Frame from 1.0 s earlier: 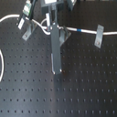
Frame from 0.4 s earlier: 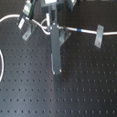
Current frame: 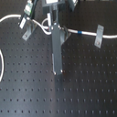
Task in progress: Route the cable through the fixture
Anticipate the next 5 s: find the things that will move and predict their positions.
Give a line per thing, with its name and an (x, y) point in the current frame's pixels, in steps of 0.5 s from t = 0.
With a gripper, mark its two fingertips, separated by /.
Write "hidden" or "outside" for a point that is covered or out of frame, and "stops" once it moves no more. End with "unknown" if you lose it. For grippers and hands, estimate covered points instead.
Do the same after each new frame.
white cable with coloured bands: (50, 29) (50, 27) (50, 25) (50, 25) (51, 25) (53, 25) (55, 25) (57, 25) (57, 25) (58, 25) (59, 26)
robot gripper: (52, 31)/(52, 29) (53, 28)/(53, 27) (54, 27)/(54, 25) (53, 26)/(53, 24) (54, 28)/(55, 26) (56, 26)/(57, 24) (57, 21)/(58, 20) (58, 17)/(59, 16) (58, 16)/(60, 15) (58, 17)/(60, 16) (59, 18)/(61, 18)

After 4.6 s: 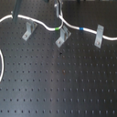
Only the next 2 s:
robot gripper: (58, 17)/(60, 16) (59, 19)/(61, 18) (60, 20)/(62, 19) (61, 20)/(62, 20) (61, 21)/(63, 21)

